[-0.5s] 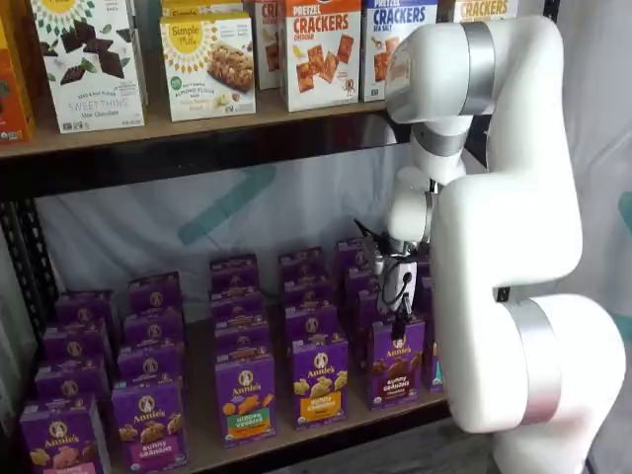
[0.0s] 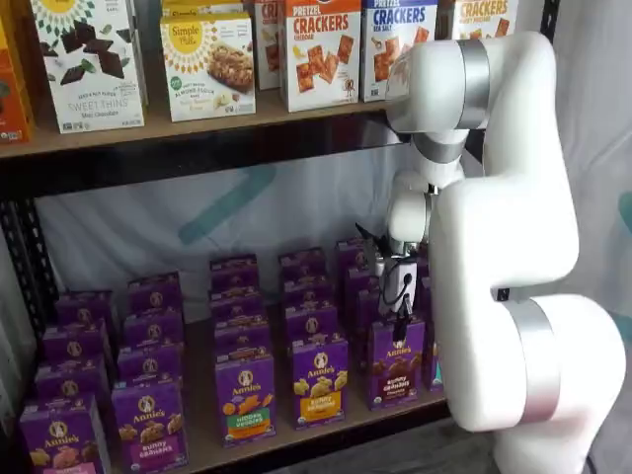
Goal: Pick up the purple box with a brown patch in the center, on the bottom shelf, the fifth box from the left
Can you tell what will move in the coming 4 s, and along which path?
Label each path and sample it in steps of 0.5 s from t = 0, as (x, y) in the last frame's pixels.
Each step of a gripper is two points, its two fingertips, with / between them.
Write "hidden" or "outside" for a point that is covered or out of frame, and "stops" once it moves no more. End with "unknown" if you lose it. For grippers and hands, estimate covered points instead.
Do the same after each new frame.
robot gripper: (399, 342)/(389, 317) (400, 348)/(389, 323) (402, 354)/(389, 330) (400, 360)/(388, 336) (397, 359)/(390, 340) (395, 357)/(390, 344) stops

